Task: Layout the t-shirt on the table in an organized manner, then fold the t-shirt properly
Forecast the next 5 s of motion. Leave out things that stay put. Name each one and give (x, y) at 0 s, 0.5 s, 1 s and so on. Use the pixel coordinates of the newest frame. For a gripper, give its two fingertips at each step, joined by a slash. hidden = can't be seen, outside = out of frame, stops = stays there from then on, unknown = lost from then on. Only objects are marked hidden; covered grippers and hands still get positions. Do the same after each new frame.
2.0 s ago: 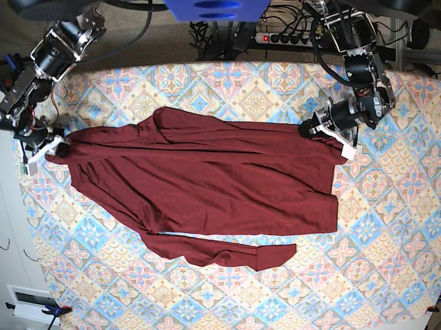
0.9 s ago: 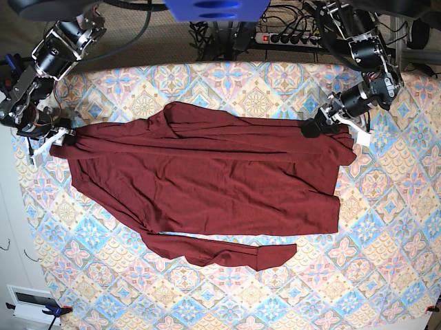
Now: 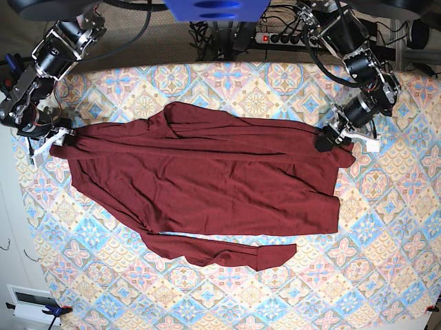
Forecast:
maroon long-sleeved t-shirt: (212, 179) (212, 179) (212, 179) (212, 177) (212, 164) (212, 153) (211, 151) stops
robot's left gripper: (316, 134)/(311, 142) (313, 135)/(313, 136) (313, 134)/(313, 135) (315, 134)/(315, 135) (334, 113)/(333, 113) (337, 99)/(337, 99) (339, 95)/(338, 95) (358, 86)/(343, 93) (367, 96)/(354, 104) (378, 130)/(366, 137) (377, 180)/(366, 192)
robot's right gripper: (76, 133)/(64, 131) (76, 133)/(64, 130) (79, 140)/(68, 136) (81, 142)/(80, 142) (74, 120)/(73, 119) (67, 96)/(66, 95) (71, 93)/(66, 91) (60, 88)/(50, 85) (52, 87)/(42, 84) (39, 95)/(27, 92) (58, 140)/(45, 139)

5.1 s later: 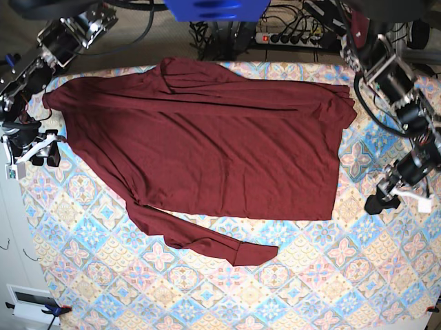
robot's left gripper: (374, 191)/(362, 203) (348, 203)/(333, 216) (330, 196)/(312, 205) (312, 194)/(311, 194) (318, 193)/(317, 194) (338, 187)/(337, 187) (356, 194)/(355, 194) (356, 194)/(355, 194) (356, 194)/(355, 194) (355, 193)/(354, 194) (350, 193)/(349, 193)
robot's right gripper: (60, 154)/(46, 154) (66, 156)/(53, 156) (67, 157)/(53, 157) (68, 157)/(54, 157) (99, 186)/(85, 192) (126, 197)/(114, 204) (126, 188)/(114, 195) (130, 180)/(118, 185) (130, 178)/(120, 181) (131, 168)/(122, 172) (130, 168)/(129, 169)

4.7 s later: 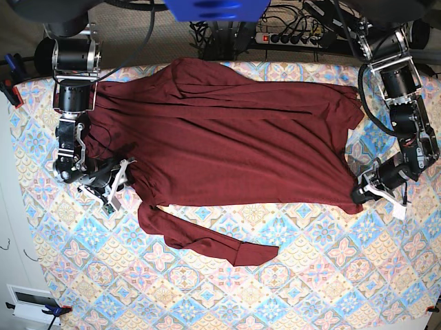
maroon long-sleeved t-shirt: (214, 145) (214, 145) (212, 145) (212, 145) (212, 145) (212, 145) (212, 145) (211, 146) (208, 143) (205, 133) (202, 125)
robot's left gripper: (351, 193)/(350, 194) (350, 193)/(349, 193) (350, 193)/(349, 193) (350, 193)/(349, 193) (350, 193)/(349, 193) (350, 193)/(349, 193) (350, 193)/(349, 193) (349, 191)/(348, 191) (350, 188)/(350, 188) (353, 165)/(352, 165) (353, 149)/(352, 149)
robot's right gripper: (131, 167)/(121, 172) (125, 171)/(124, 171) (96, 183)/(96, 184) (103, 188)/(95, 192) (121, 199)/(105, 206) (126, 179)/(110, 184) (124, 180)/(122, 181) (96, 190)/(96, 190) (97, 188)/(96, 188) (99, 161)/(98, 162) (82, 150)/(81, 150)

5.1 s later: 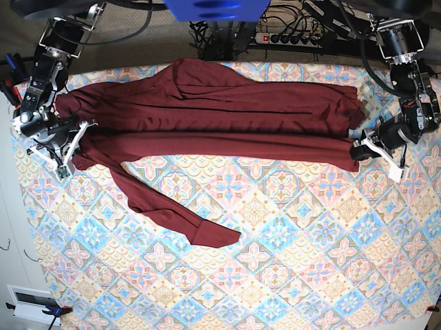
robot's left gripper: (352, 150)/(351, 150) (349, 127)/(348, 127) (348, 118)/(336, 118) (371, 137)/(358, 142) (377, 143)/(365, 149) stops
robot's right gripper: (77, 145)/(77, 145) (79, 134)/(78, 135) (82, 127)/(73, 132) (78, 164)/(65, 170) (130, 197)/(119, 203) (136, 186)/(126, 190) (144, 192)/(134, 196) (152, 189)/(151, 189) (159, 171)/(159, 171) (169, 140)/(168, 140) (204, 108)/(204, 108)

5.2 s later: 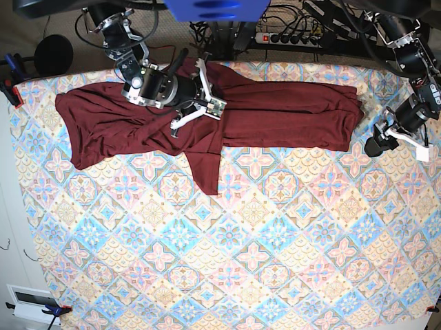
robot's left gripper: (376, 141)/(364, 147) (365, 140)/(352, 146) (334, 177)/(320, 180) (245, 179)/(228, 178) (214, 172)/(196, 170) (191, 161)/(190, 161) (223, 176)/(223, 176) (283, 160)/(283, 160) (331, 130)/(331, 130) (327, 111)/(322, 112) (354, 113)/(337, 116)
robot's right gripper: (214, 101)/(214, 101) (209, 110)/(209, 110) (187, 114)/(179, 127) (155, 131)/(144, 142) (147, 141)/(136, 149) (146, 142)/(134, 151) (146, 143)/(134, 151) (144, 152)/(133, 160) (146, 155)/(134, 163) (153, 152)/(141, 161) (153, 152)/(141, 161)

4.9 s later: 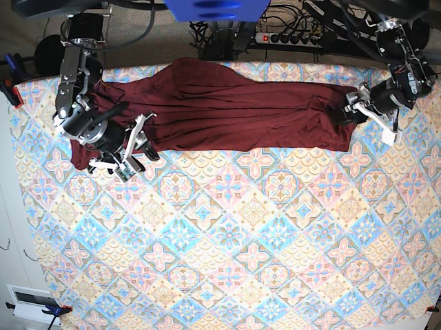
maroon long-sleeved t-shirt: (203, 112) (203, 112) (203, 112) (204, 112) (206, 112) (218, 113) (230, 114) (231, 114) (227, 114) stops
robot's left gripper: (350, 111)/(333, 114) (370, 114)/(353, 118) (352, 110)/(336, 112) (335, 110)/(319, 112) (336, 114)/(334, 114) (391, 128)/(389, 129) (339, 117)/(336, 117) (311, 116)/(308, 115) (278, 117)/(276, 116) (310, 133)/(291, 133) (300, 130)/(279, 127)

